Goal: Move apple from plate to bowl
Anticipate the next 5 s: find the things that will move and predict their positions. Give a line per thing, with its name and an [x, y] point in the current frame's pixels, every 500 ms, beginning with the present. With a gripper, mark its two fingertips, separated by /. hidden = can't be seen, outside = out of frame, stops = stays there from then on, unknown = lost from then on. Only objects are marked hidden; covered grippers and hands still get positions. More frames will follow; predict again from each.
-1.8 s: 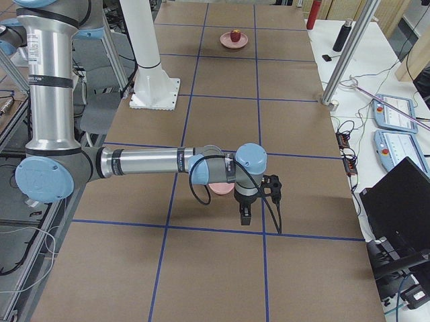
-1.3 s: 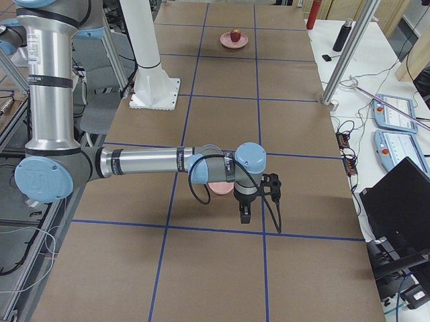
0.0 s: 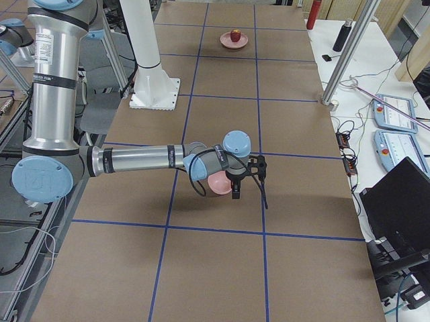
pink bowl: [221, 182] [222, 181] [224, 172] [231, 147] [237, 121] [240, 101] [237, 97] [234, 92] stops
robot's left gripper: outside outside outside outside outside outside/[241, 0] outside/[241, 0] outside outside/[246, 2] [249, 14]/[246, 20] [246, 23]/[243, 29]
robot's right gripper: [234, 175]/[235, 195] [225, 184]/[225, 204] [223, 190]/[223, 197] [226, 175]/[226, 175] [240, 135]/[240, 135] [237, 106]/[237, 106] [233, 98]/[233, 99] [236, 95]/[234, 101] [252, 93]/[250, 105] [254, 127]/[257, 141] [239, 177]/[246, 196]

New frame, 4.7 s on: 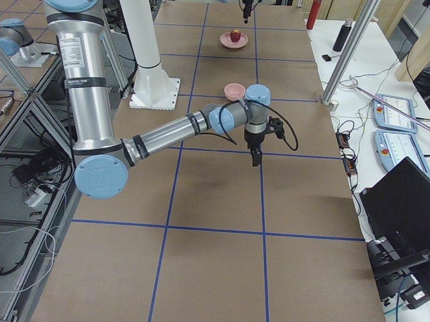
robot's left gripper: [247, 20]/[244, 26] [244, 25]/[240, 31] [236, 30]/[232, 35] [234, 32]/[230, 38] [234, 32]/[230, 38] [235, 33]/[231, 39] [236, 34]/[233, 40] stops
robot's right gripper: [249, 151]/[255, 168] [230, 192]/[236, 213] [224, 196]/[230, 218] stops

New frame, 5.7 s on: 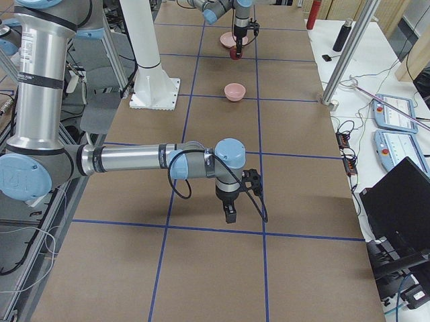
red apple: [235, 52] [235, 69] [234, 79] [234, 88] stops
robot's left gripper: [236, 53]/[236, 60] [235, 76]/[237, 83] [235, 86]/[236, 94] [233, 87]/[235, 95] [233, 86]/[235, 95] [235, 79]/[236, 87] [239, 49]/[238, 57] [247, 18]/[245, 24] outside/[243, 6] outside outside
robot's right gripper: [224, 198]/[229, 220] [223, 198]/[228, 220] [223, 197]/[228, 219] [223, 197]/[228, 219] [223, 197]/[228, 219] [223, 198]/[228, 220] [223, 203]/[226, 226] [222, 213]/[223, 237] [229, 215]/[231, 239] stops

